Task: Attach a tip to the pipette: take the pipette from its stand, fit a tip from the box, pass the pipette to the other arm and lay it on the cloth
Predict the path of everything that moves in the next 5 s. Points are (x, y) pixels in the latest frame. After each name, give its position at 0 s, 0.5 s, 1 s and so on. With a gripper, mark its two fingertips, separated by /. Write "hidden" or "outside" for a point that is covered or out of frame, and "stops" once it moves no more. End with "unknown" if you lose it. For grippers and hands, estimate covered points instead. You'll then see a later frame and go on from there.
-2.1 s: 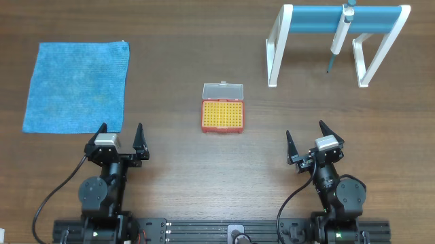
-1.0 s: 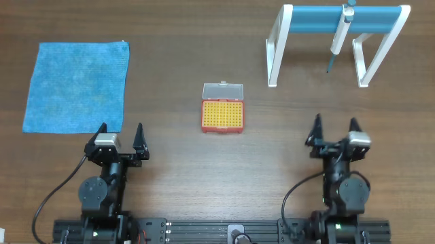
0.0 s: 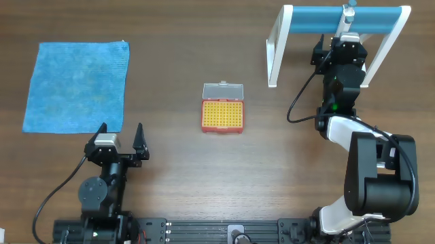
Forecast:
white and blue pipette: (342, 33) (339, 35) (312, 50) (266, 68) (221, 82) (219, 83) (217, 84) (216, 85) (216, 86) (212, 89) (207, 92)
robot's right gripper: (325, 34)/(355, 37) (331, 36)/(335, 36) (339, 28)/(344, 28) (229, 88)/(232, 85) (209, 86)/(212, 83) (210, 86)/(212, 83) (208, 88)/(211, 85) stops

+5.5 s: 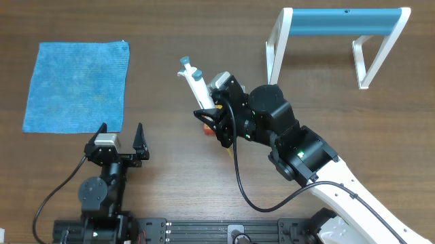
white and blue pipette: (202, 95) (203, 95) (204, 94) (164, 101) (123, 108) (83, 115) (77, 90) (74, 75) stops
yellow pipette tip: (230, 152) (225, 155) (221, 157) (191, 158) (161, 159) (131, 161) hidden hidden hidden hidden (69, 123)
robot's left gripper: (106, 121)/(138, 121) (147, 129)/(154, 126) (172, 118)/(166, 116) (213, 80)/(211, 87) (184, 77)/(184, 75) (73, 103)/(78, 99) (54, 43)/(60, 42) (77, 57)/(82, 58) (72, 60)/(85, 60) (47, 34)/(83, 35) (71, 154)/(114, 155)
robot's right gripper: (197, 110)/(200, 107) (197, 109)/(200, 107) (196, 111)/(199, 108) (190, 118)/(193, 116) (205, 121)/(219, 111) (262, 107)/(286, 107) (255, 100)/(279, 103) (256, 97)/(278, 104) (256, 97)/(278, 104) (262, 75)/(287, 81) (316, 122)/(356, 124)

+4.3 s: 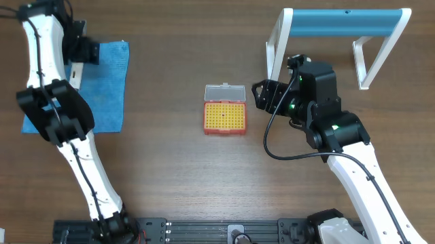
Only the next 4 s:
robot's left gripper: (68, 56)/(96, 56) (41, 63)/(83, 60) (84, 192)/(129, 198) (111, 171)/(143, 171) (105, 112)/(144, 122) (114, 118)/(149, 126) stops
robot's right gripper: (254, 85)/(276, 91) (306, 80)/(343, 85) (334, 157)/(379, 158) (343, 156)/(387, 165) (343, 156)/(387, 165) (343, 156)/(387, 165) (345, 159)/(389, 170) (305, 123)/(340, 123) (304, 125)/(338, 125)

